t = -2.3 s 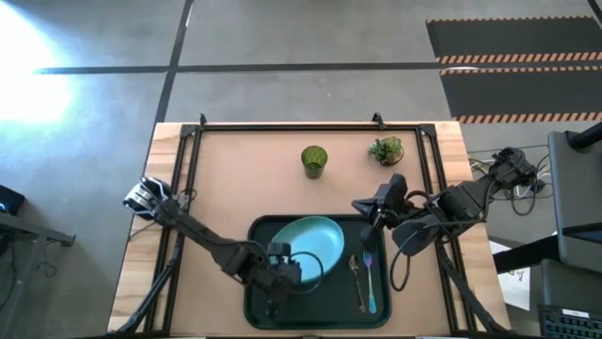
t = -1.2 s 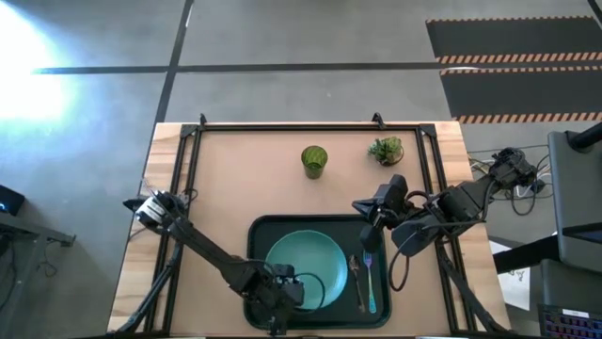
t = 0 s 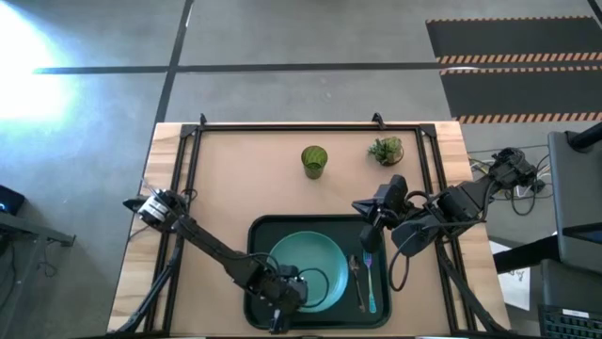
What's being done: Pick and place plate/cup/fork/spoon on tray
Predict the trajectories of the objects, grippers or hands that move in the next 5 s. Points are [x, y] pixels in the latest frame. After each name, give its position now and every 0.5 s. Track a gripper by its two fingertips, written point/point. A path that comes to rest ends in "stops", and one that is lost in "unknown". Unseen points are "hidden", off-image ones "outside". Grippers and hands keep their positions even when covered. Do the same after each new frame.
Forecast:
teal plate: [308, 272] [305, 277] [305, 279] [304, 285] [304, 285] [304, 285] [304, 285] [304, 285] [304, 285] [308, 276] [310, 270]
dark green tray: [318, 271] [318, 271] [318, 271] [318, 271] [318, 271] [318, 271] [318, 271] [318, 271] [318, 271] [320, 262] [322, 257]
metal spoon: [357, 281] [357, 281] [357, 281] [357, 281] [357, 281] [357, 281] [357, 281] [357, 281] [357, 281] [360, 269] [361, 262]
iridescent fork: [370, 282] [370, 282] [370, 282] [370, 282] [370, 282] [370, 282] [370, 282] [370, 282] [370, 282] [372, 269] [373, 261]
robot's left gripper: [298, 316]/[298, 319] [304, 318]/[302, 326] [305, 300]/[305, 301] [304, 316]/[304, 316] [311, 306]/[311, 306] [283, 252]/[283, 252] [267, 239]/[267, 239] [262, 238]/[262, 238] [260, 228]/[260, 228] [254, 227]/[254, 227] [251, 226]/[251, 226]
robot's right gripper: [357, 205]/[357, 205] [357, 205]/[357, 205] [357, 206]/[357, 206] [357, 206]/[357, 205] [357, 216]/[357, 216] [368, 235]/[368, 235] [356, 237]/[356, 237] [344, 230]/[344, 230] [348, 227]/[348, 227] [348, 215]/[348, 215] [345, 208]/[345, 208]

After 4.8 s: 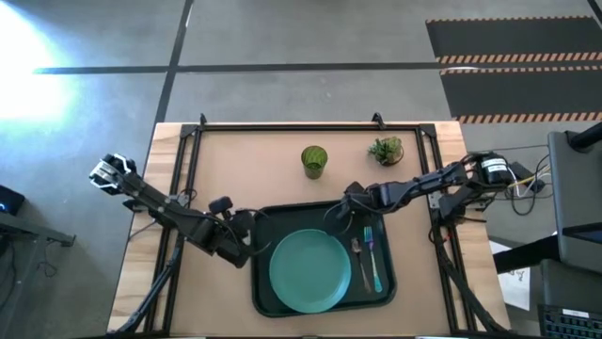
teal plate: [310, 270] [310, 270] [310, 270] [309, 266] [305, 259] stops
dark green tray: [322, 257] [322, 257] [322, 256] [320, 253] [317, 246] stops
robot's left gripper: [249, 226]/[249, 226] [266, 225]/[266, 225] [266, 219]/[266, 219] [269, 224]/[269, 224] [269, 208]/[269, 208] [268, 210]/[268, 210] [271, 197]/[271, 197] [277, 190]/[277, 190] [287, 166]/[287, 175] [310, 158]/[309, 167] [309, 162]/[308, 171]
robot's right gripper: [348, 208]/[348, 208] [328, 210]/[328, 210] [324, 189]/[324, 189] [324, 184]/[324, 184] [323, 186]/[323, 186] [329, 188]/[329, 188] [330, 182]/[330, 182] [321, 182]/[321, 182] [323, 155]/[323, 155] [339, 154]/[339, 153] [356, 148]/[356, 148]

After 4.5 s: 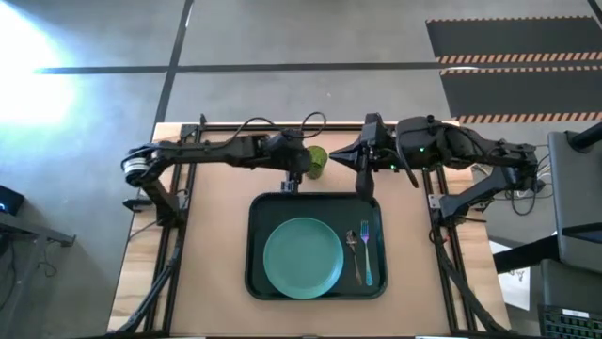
green cup: [314, 161] [314, 161] [314, 161] [314, 161] [315, 157] [311, 156] hidden hidden [264, 190] [268, 203] [269, 205]
robot's left gripper: [311, 158]/[310, 167] [309, 161]/[308, 170] [308, 159]/[307, 168] [309, 164]/[308, 172] [311, 163]/[310, 166] [311, 161]/[310, 163] [309, 157]/[309, 157] [277, 172]/[277, 172] [262, 198]/[262, 198] [271, 213]/[271, 213] [268, 215]/[268, 215]
robot's right gripper: [340, 154]/[340, 154] [357, 148]/[357, 148] [357, 147]/[357, 147] [357, 148]/[357, 148] [357, 151]/[357, 151] [358, 155]/[358, 155] [359, 158]/[359, 158] stops

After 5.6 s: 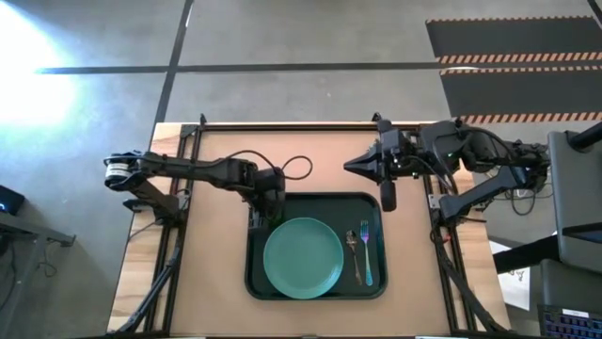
robot's left gripper: [275, 216]/[275, 216] [274, 213]/[274, 213] [274, 213]/[274, 213] [273, 215]/[273, 218] [274, 215]/[274, 220] [288, 208]/[287, 214] [284, 173]/[284, 178] [266, 166]/[266, 166] [256, 177]/[256, 177] stops
robot's right gripper: [355, 165]/[355, 165] [351, 169]/[351, 169] [351, 169]/[351, 169] [351, 169]/[351, 169] [351, 169]/[351, 169] [352, 169]/[352, 169] [355, 188]/[355, 188] [351, 204]/[351, 204] [335, 214]/[335, 213] [345, 208]/[345, 208] [347, 192]/[347, 192]

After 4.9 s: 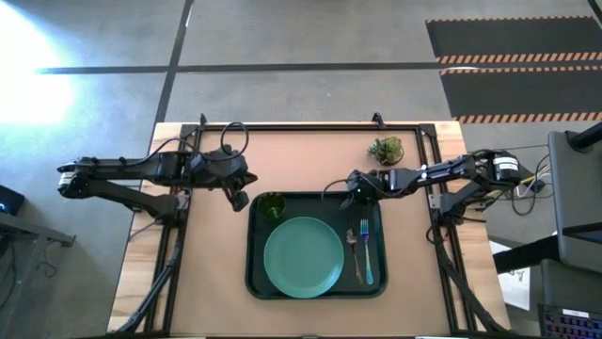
teal plate: [304, 257] [306, 253] [308, 249] [309, 248] [309, 248] [308, 248] [305, 246] [300, 244] stops
dark green tray: [316, 245] [317, 240] [319, 235] [319, 234] [319, 234] [319, 234] [316, 233] [311, 232] stops
metal spoon: [355, 253] [356, 247] [358, 241] [358, 240] [358, 240] [358, 240] [354, 239] [349, 237] stops
iridescent fork: [367, 252] [368, 245] [369, 238] [369, 236] [369, 236] [369, 236] [366, 236] [360, 234] stops
green cup: [272, 207] [272, 205] [273, 202] [273, 202] [273, 202] [273, 202] [271, 199] stops
robot's left gripper: [256, 178]/[256, 178] [256, 178]/[256, 178] [251, 193]/[251, 193] [257, 208]/[257, 208] [264, 211]/[264, 211] [265, 216]/[265, 216] [262, 205]/[262, 205] [258, 199]/[258, 199] [248, 190]/[248, 190] [242, 205]/[242, 205] [245, 212]/[245, 212]
robot's right gripper: [346, 195]/[346, 195] [345, 180]/[345, 180] [338, 182]/[338, 182] [322, 152]/[322, 152] [324, 162]/[324, 162] stops

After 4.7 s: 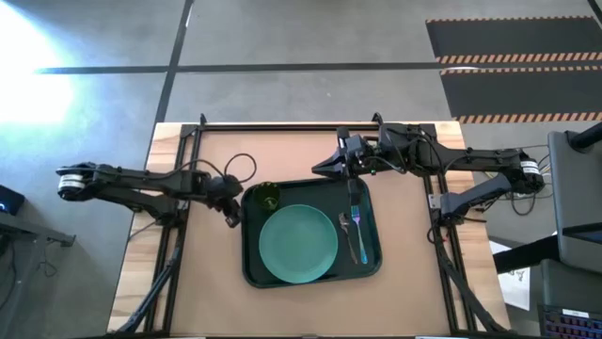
teal plate: [298, 244] [300, 243] [301, 243] [301, 243] [301, 243] [301, 243] [301, 243] [301, 243] [292, 243] [283, 243] [279, 243]
dark green tray: [309, 232] [311, 231] [312, 231] [312, 231] [312, 231] [312, 231] [312, 231] [312, 231] [303, 231] [296, 232] [292, 231]
metal spoon: [348, 236] [350, 236] [351, 236] [351, 236] [351, 236] [351, 236] [351, 236] [351, 236] [342, 238] [335, 239] [331, 239]
iridescent fork: [359, 234] [361, 234] [362, 234] [362, 234] [362, 234] [362, 234] [362, 234] [362, 234] [353, 236] [345, 236] [341, 236]
green cup: [266, 197] [269, 196] [271, 196] [271, 196] [271, 196] [271, 196] [271, 196] [271, 196] [263, 195] [255, 195] [251, 194]
robot's left gripper: [243, 208]/[243, 208] [242, 215]/[242, 215] [246, 214]/[246, 214] [246, 204]/[246, 204] [246, 201]/[246, 201] [237, 200]/[237, 200] [233, 200]/[233, 200] [233, 200]/[233, 200] [232, 200]/[232, 200] [227, 203]/[227, 203] [220, 206]/[220, 206]
robot's right gripper: [323, 167]/[323, 167] [323, 166]/[323, 166] [323, 166]/[323, 166] [323, 168]/[323, 168] [385, 183]/[385, 183] [382, 221]/[382, 221] [377, 237]/[377, 237] [382, 235]/[382, 235] [372, 237]/[372, 237] [357, 236]/[357, 236] [357, 233]/[357, 233]

